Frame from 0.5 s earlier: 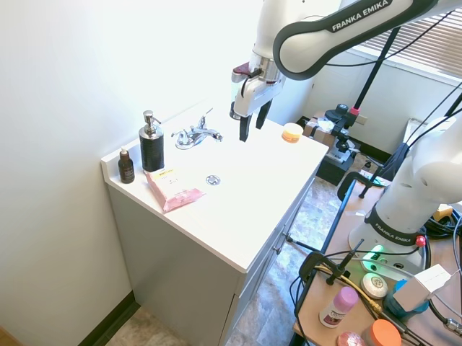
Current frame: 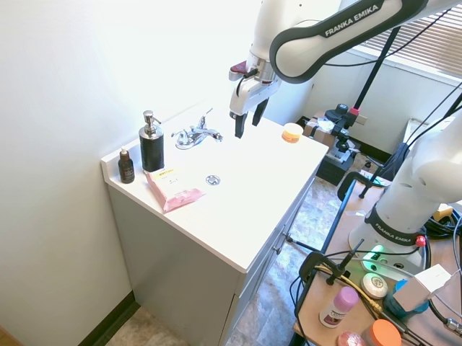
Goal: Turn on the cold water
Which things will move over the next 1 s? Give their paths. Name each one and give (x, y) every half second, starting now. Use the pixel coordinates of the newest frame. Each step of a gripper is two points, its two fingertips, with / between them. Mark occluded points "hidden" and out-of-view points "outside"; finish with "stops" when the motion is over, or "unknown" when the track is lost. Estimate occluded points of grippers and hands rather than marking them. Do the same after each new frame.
robot gripper: (239, 138)/(255, 125) (210, 117)/(229, 107) (201, 111)/(221, 101)

